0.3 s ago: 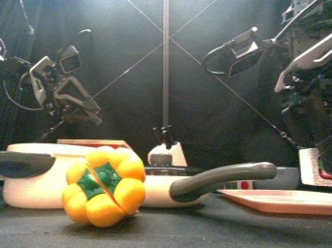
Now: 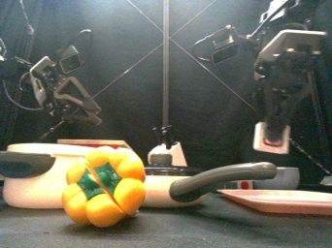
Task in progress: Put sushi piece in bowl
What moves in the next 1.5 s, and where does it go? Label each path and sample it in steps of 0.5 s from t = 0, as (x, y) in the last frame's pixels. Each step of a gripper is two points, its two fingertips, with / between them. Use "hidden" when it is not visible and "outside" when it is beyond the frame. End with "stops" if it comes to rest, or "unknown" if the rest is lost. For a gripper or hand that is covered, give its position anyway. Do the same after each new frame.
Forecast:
white sushi piece with red center: (271, 138) (268, 152) (268, 162) (270, 165)
right gripper: (273, 142)/(270, 138) (267, 155)/(268, 152) (264, 162)/(271, 159) (261, 159)/(274, 157)

